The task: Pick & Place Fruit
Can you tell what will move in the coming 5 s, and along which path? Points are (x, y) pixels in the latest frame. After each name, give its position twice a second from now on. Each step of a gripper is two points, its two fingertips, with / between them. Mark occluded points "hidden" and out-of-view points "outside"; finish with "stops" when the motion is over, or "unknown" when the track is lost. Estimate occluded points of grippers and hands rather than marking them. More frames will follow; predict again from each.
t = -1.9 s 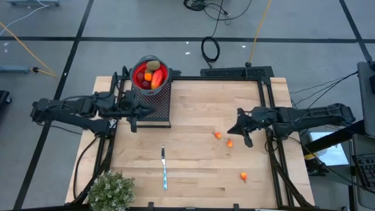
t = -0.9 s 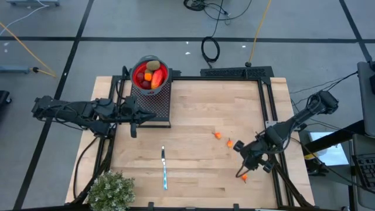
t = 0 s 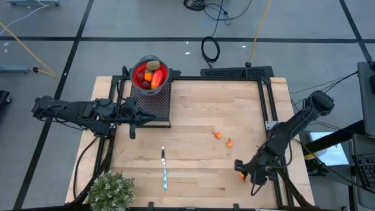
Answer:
small orange-red pear: (244, 176) (244, 176) (244, 176) (243, 176) (241, 175) (230, 162) (214, 141) (211, 127) (212, 118) stops
robot's left gripper: (156, 117)/(156, 118) (156, 122)/(156, 122) (156, 121)/(156, 121) (156, 121)/(156, 121) (156, 121)/(156, 121) (156, 119)/(156, 120) (155, 120)/(155, 121) (165, 125)/(165, 127) (186, 118)/(185, 128) (206, 113)/(206, 124) (211, 112)/(211, 123)
robot's right gripper: (252, 183)/(245, 180) (249, 180)/(239, 178) (248, 179)/(239, 177) (245, 178)/(238, 177) (242, 177)/(238, 176) (232, 168)/(229, 164) (212, 145)/(212, 140) (208, 122)/(209, 118) (210, 120)/(210, 116) stops

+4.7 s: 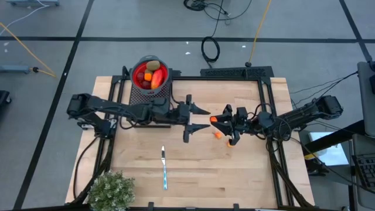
small orange-red pear: (213, 120) (214, 120) (214, 119) (214, 118) (214, 117) (213, 116) (207, 113) (195, 104) (174, 85) (158, 70) hidden
robot's left gripper: (210, 114)/(210, 126) (212, 111)/(211, 122) (213, 111)/(213, 121) (213, 113)/(213, 119) (213, 114)/(213, 118) (212, 115)/(212, 115) (212, 116)/(212, 116) (194, 96)/(194, 96) (165, 65)/(165, 65) (153, 64)/(153, 64) (141, 61)/(141, 61)

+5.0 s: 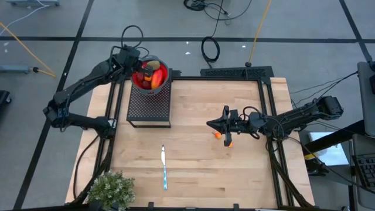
robot's left gripper: (141, 61)/(141, 61) (145, 62)/(145, 62) (147, 64)/(147, 64) (146, 63)/(149, 64) (139, 58)/(145, 60) (150, 76)/(151, 78) (156, 88)/(156, 88) (165, 97)/(165, 97) (167, 100)/(167, 100) stops
robot's right gripper: (207, 123)/(207, 123) (207, 123)/(207, 123) (207, 123)/(207, 123) (207, 123)/(207, 123) (206, 125)/(206, 125) (210, 129)/(210, 129) (225, 144)/(225, 144) (236, 146)/(236, 146) (240, 146)/(240, 146) (235, 144)/(237, 142) (231, 143)/(237, 137)

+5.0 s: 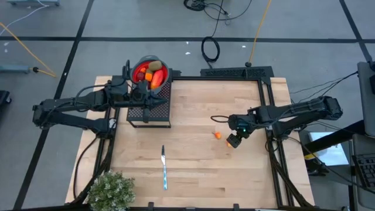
small orange-red pear: (230, 143) hidden (230, 143) (230, 143) (230, 143) (230, 143) hidden hidden (216, 127) (213, 124) (212, 119)
robot's left gripper: (168, 100)/(168, 100) (168, 100)/(168, 100) (168, 100)/(168, 101) (168, 101)/(168, 101) (168, 100)/(168, 100) (168, 100)/(168, 100) (168, 100)/(168, 100) (168, 103)/(168, 104) (169, 102)/(169, 103) (184, 107)/(183, 111) (201, 109)/(199, 120)
robot's right gripper: (231, 143)/(237, 137) (229, 142)/(236, 137) (228, 143)/(235, 139) (226, 142)/(235, 140) (227, 142)/(235, 141) (228, 143)/(234, 142) (230, 143)/(233, 142) (218, 138)/(219, 136) (214, 129)/(213, 125) (211, 126)/(210, 121) (210, 120)/(210, 116)

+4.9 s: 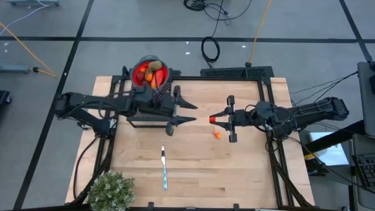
small orange-red pear: (212, 120) (212, 117) (212, 117) (212, 117) (212, 117) (212, 115) (211, 114) (206, 107) (182, 85) (168, 78) (158, 72)
robot's left gripper: (198, 108)/(196, 118) (208, 109)/(208, 119) (212, 113)/(211, 123) (214, 113)/(213, 121) (216, 115)/(215, 122) (216, 116)/(216, 117) (216, 116)/(216, 117) (211, 105)/(211, 105) (185, 81)/(185, 81) (171, 73)/(171, 73) (157, 68)/(157, 68)
robot's right gripper: (210, 121)/(210, 117) (210, 119)/(210, 115) (210, 119)/(210, 115) (210, 119)/(210, 114) (210, 119)/(210, 114) (210, 119)/(210, 114) (210, 121)/(210, 114) (210, 127)/(210, 118) (211, 127)/(211, 122) (216, 129)/(216, 128) (226, 128)/(226, 128)

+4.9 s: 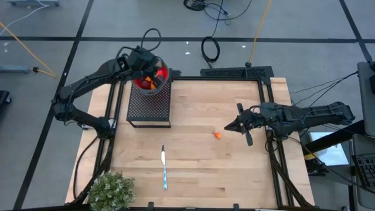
small orange-red pear: (159, 73) (153, 70) (149, 69) hidden hidden hidden (145, 70) stops
robot's left gripper: (160, 68)/(160, 68) (147, 61)/(147, 61) (148, 63)/(148, 63) (147, 65)/(147, 65) (147, 65)/(148, 66) (145, 63)/(150, 67) (149, 72)/(152, 75) (150, 78)/(151, 79) (146, 90)/(146, 90) (141, 96)/(141, 96) (140, 99)/(140, 99)
robot's right gripper: (224, 128)/(224, 128) (228, 128)/(228, 128) (228, 128)/(228, 128) (227, 127)/(227, 127) (227, 127)/(227, 127) (227, 127)/(227, 127) (225, 128)/(225, 128) (222, 130)/(222, 130) (220, 133)/(220, 133) (222, 135)/(222, 135) (220, 140)/(220, 138)

